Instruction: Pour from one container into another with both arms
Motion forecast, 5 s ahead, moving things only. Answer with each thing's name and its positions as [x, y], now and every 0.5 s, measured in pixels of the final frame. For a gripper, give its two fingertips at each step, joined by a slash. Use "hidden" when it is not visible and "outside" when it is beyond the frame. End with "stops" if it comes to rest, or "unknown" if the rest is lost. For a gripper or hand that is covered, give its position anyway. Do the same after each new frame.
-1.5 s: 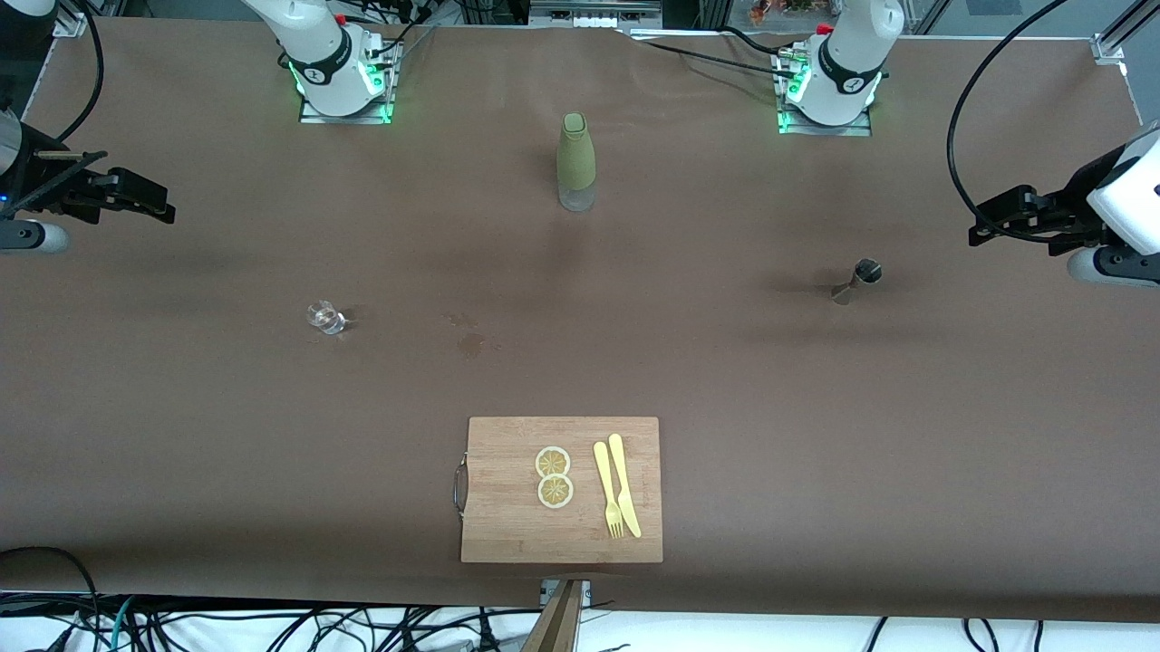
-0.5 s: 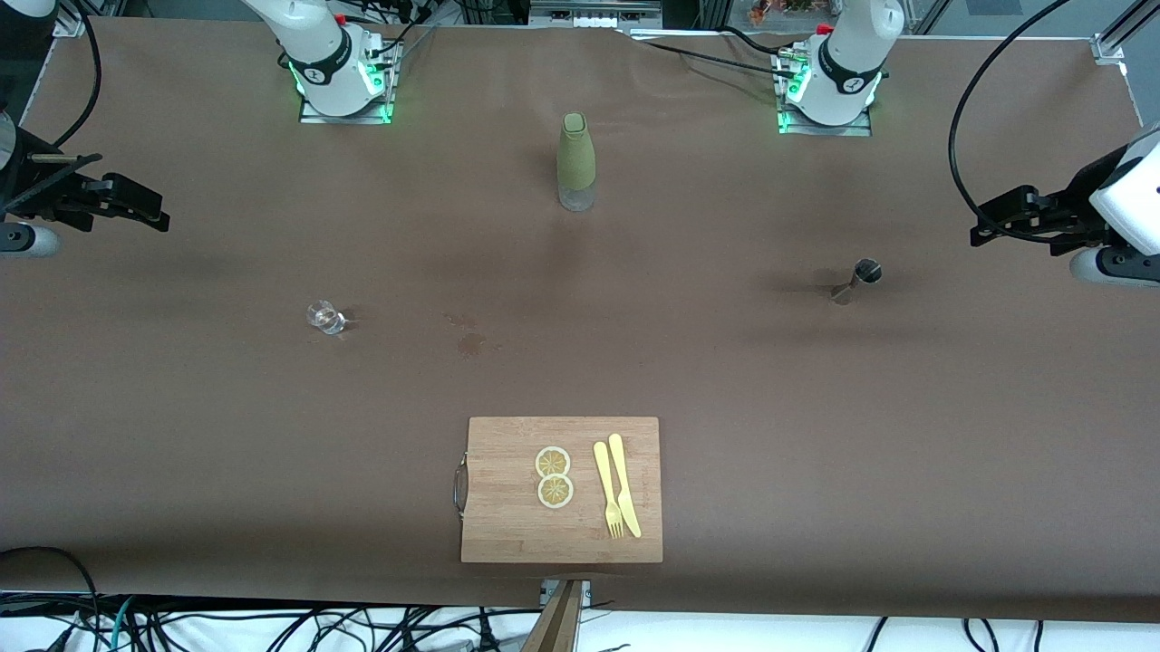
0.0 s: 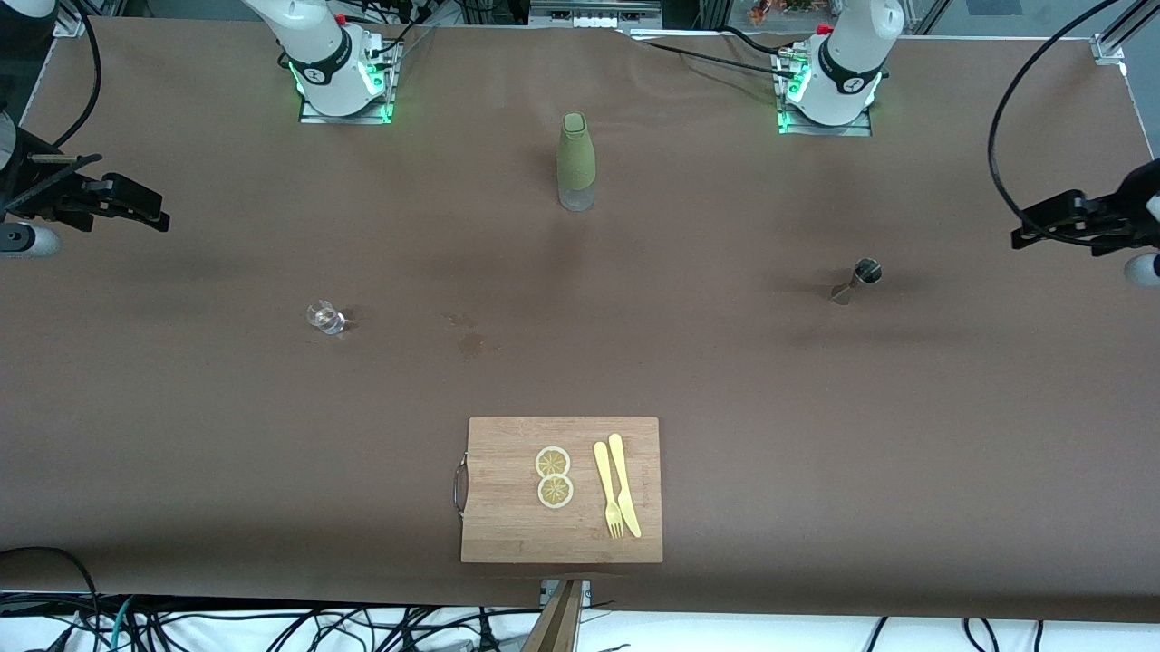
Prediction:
robot's left gripper: [1017, 240]/[1090, 247] [1067, 232]/[1130, 259] [1061, 234]/[1096, 276] [1036, 242]/[1051, 289] [1007, 250]/[1012, 300] [969, 260]/[966, 311] [938, 257]/[933, 306] [910, 256]/[908, 301] [886, 264]/[885, 309] [866, 268]/[864, 313] [855, 268]/[852, 312]
robot's right gripper: [91, 224]/[162, 225] [91, 224]/[162, 225] [91, 224]/[162, 225] [93, 225]/[164, 225] [116, 251]/[180, 236] [145, 286]/[175, 244] [217, 326]/[222, 275] [282, 343]/[281, 295] [320, 337]/[316, 293] [338, 339]/[333, 297] [344, 334]/[341, 300]

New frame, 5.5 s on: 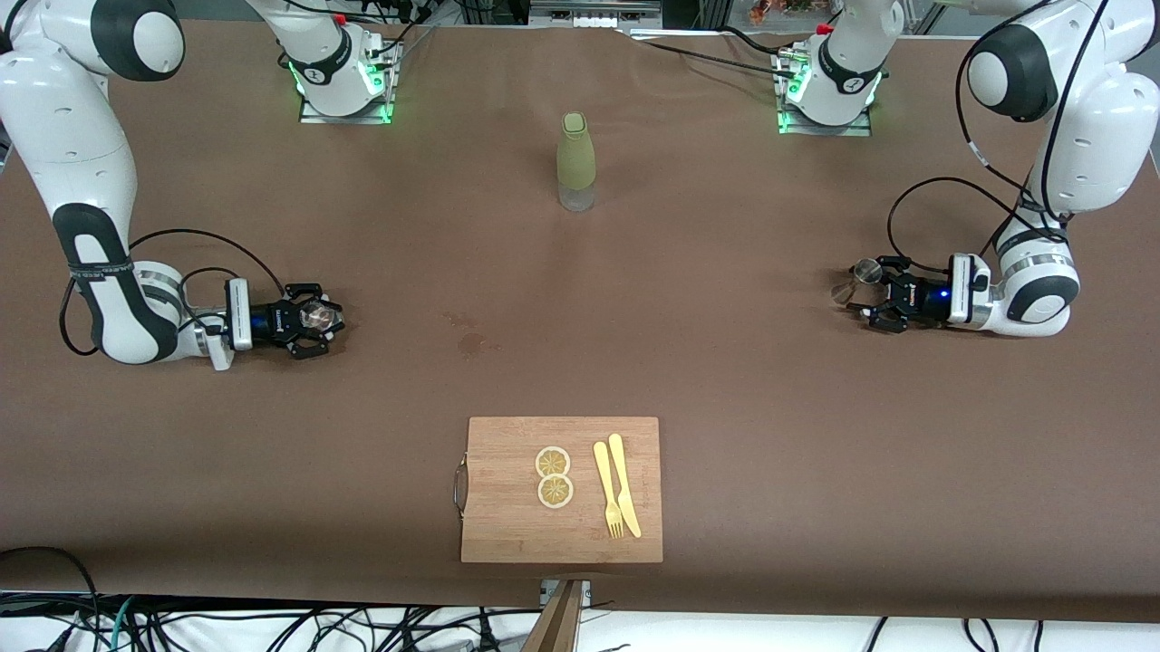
small clear glass: [323, 319] [326, 326] [329, 333] [330, 339] [321, 339] [320, 336] [321, 331] [322, 310] [349, 294] [394, 276] [410, 269]
metal jigger: [857, 281] [857, 282] [857, 283] [853, 286] [826, 299] [736, 311] [625, 322] [554, 303] [509, 301] [489, 305] [480, 307]
robot's left gripper: [849, 272]/[847, 306] [851, 272]/[848, 305] [848, 277]/[846, 299] [848, 283]/[848, 292] [832, 293]/[831, 303] [720, 315]/[719, 325] [616, 321]/[615, 331] [546, 301]/[544, 312] [503, 300]/[502, 311] [483, 307]/[482, 317] [477, 309]/[476, 319]
robot's right gripper: [348, 324]/[346, 307] [347, 335]/[345, 320] [364, 342]/[362, 328] [365, 340]/[363, 328] [354, 339]/[351, 327] [361, 339]/[358, 326] [359, 330]/[355, 317] [357, 310]/[353, 297] [381, 299]/[378, 286] [423, 287]/[421, 273] [438, 285]/[437, 271]

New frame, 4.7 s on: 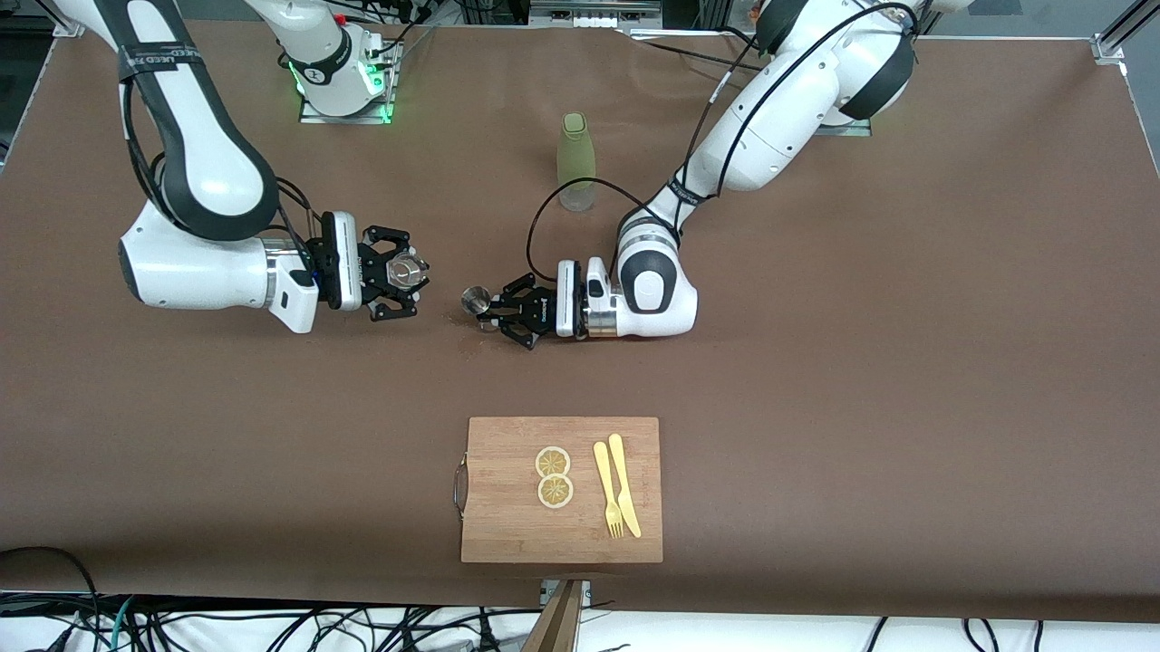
small clear glass: [406, 270] [413, 268] [421, 267] [426, 270] [436, 272] [439, 273] [440, 275] [443, 276] [439, 279] [390, 284] [330, 286]
metal jigger: [480, 306] [480, 308] [479, 309] [478, 310] [478, 310] [478, 310] [478, 311] [479, 313] [486, 317] [524, 325] [619, 330]
robot's left gripper: [476, 307]/[475, 318] [477, 310]/[477, 321] [475, 311]/[475, 322] [475, 311]/[475, 322] [474, 311]/[474, 322] [474, 311]/[474, 322] [474, 311]/[474, 322] [476, 315]/[476, 326] [477, 317]/[477, 327] [520, 329]/[520, 340] [607, 331]/[607, 341]
robot's right gripper: [434, 283]/[433, 269] [439, 283]/[438, 269] [439, 279]/[440, 265] [437, 284]/[439, 270] [447, 285]/[449, 271] [451, 284]/[453, 270] [451, 286]/[453, 272] [451, 293]/[454, 280] [463, 292]/[465, 278] [419, 296]/[419, 282] [354, 292]/[353, 278]

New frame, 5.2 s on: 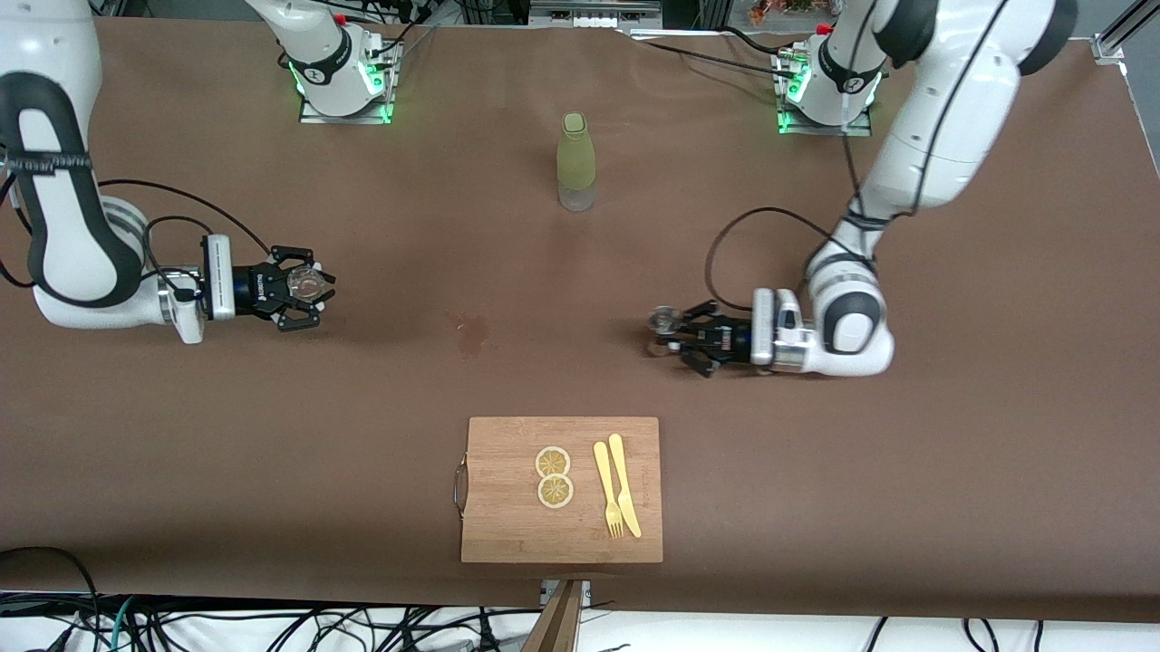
small clear glass: [310, 286] [297, 301] [311, 311] stops
metal jigger: [662, 330] [793, 318] [879, 300] [885, 289] stops
robot's left gripper: [652, 330]/[651, 341] [786, 320]/[785, 330] [870, 301]/[870, 311] [878, 288]/[879, 298] [872, 284]/[872, 294] [872, 281]/[873, 296] [911, 269]/[908, 314] [969, 268]/[958, 318] [971, 288]/[973, 337] [945, 290]/[966, 335] [979, 286]/[1021, 339]
robot's right gripper: [343, 292]/[342, 279] [328, 306]/[327, 294] [340, 315]/[339, 304] [334, 326]/[334, 299] [289, 334]/[290, 290] [228, 327]/[233, 279] [197, 316]/[207, 266] [159, 295]/[186, 251] [139, 263]/[190, 243] [87, 232]/[156, 227] [52, 200]/[122, 206]

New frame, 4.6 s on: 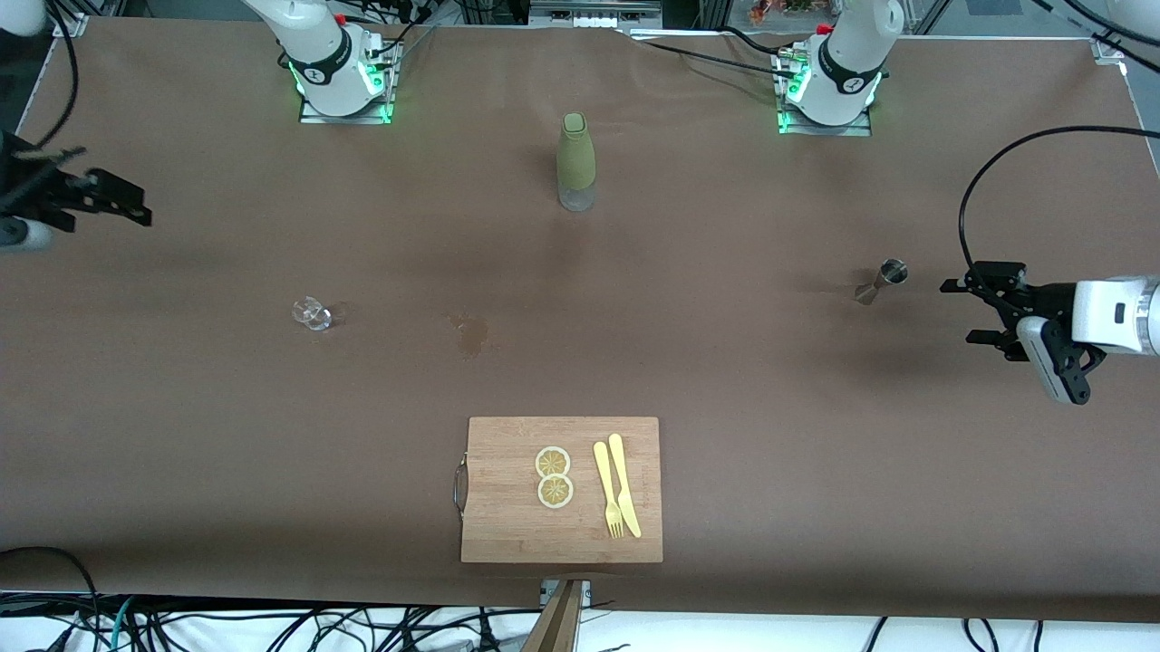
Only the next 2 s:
robot's left gripper: [945, 288]/[969, 334] [989, 283]/[1034, 337] [977, 256]/[1047, 287] [991, 228]/[1064, 244] [998, 229]/[1070, 244]
robot's right gripper: [74, 224]/[145, 219] [53, 200]/[123, 207] [71, 220]/[141, 225] [81, 224]/[152, 229] [82, 226]/[152, 230]

